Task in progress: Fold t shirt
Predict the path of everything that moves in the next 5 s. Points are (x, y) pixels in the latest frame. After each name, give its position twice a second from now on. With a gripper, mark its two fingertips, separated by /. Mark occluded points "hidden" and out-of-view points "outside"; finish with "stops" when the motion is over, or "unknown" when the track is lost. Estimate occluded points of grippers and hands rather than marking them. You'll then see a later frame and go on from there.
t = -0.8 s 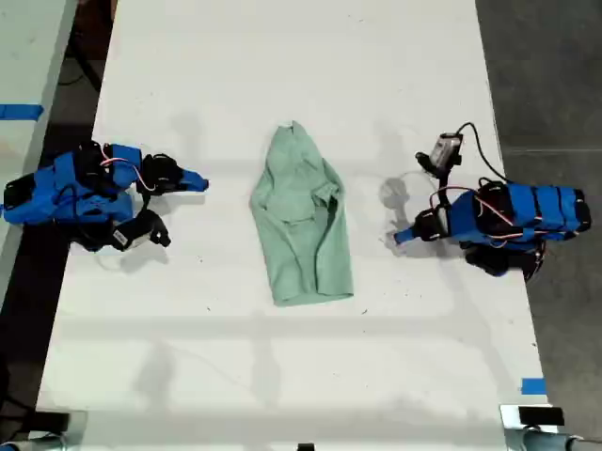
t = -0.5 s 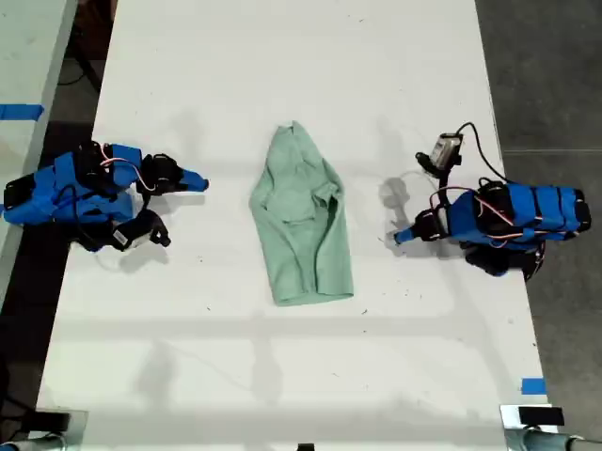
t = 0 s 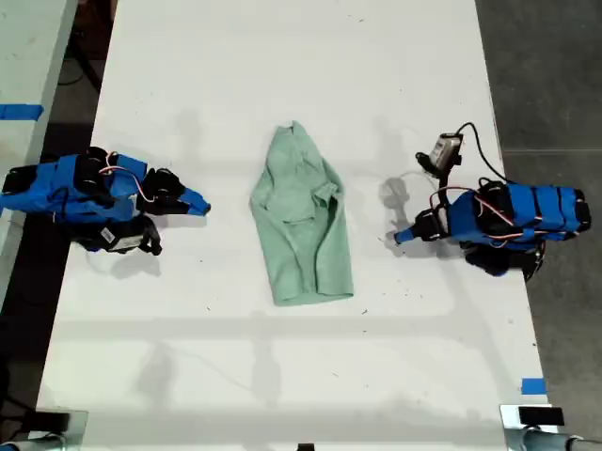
green t-shirt: (302, 220) (302, 220) (299, 221) (295, 221) (293, 222) (293, 222) (293, 222) (292, 222) (292, 223) (292, 212) (292, 195)
robot's left gripper: (206, 209)/(206, 209) (220, 255)/(233, 253) (267, 261)/(284, 262) (259, 264)/(261, 264) (258, 264)/(258, 264) (258, 264)/(258, 264) (258, 264)/(258, 264) (258, 264)/(258, 264) (258, 264)/(258, 264) (256, 259)/(257, 259) (266, 204)/(266, 204)
robot's right gripper: (400, 241)/(400, 241) (400, 241)/(400, 241) (400, 241)/(400, 241) (400, 241)/(400, 241) (408, 256)/(407, 256) (379, 270)/(365, 272) (352, 276)/(337, 278) (337, 280)/(323, 282) (326, 283)/(323, 284) (322, 276)/(320, 276) (311, 208)/(310, 208)

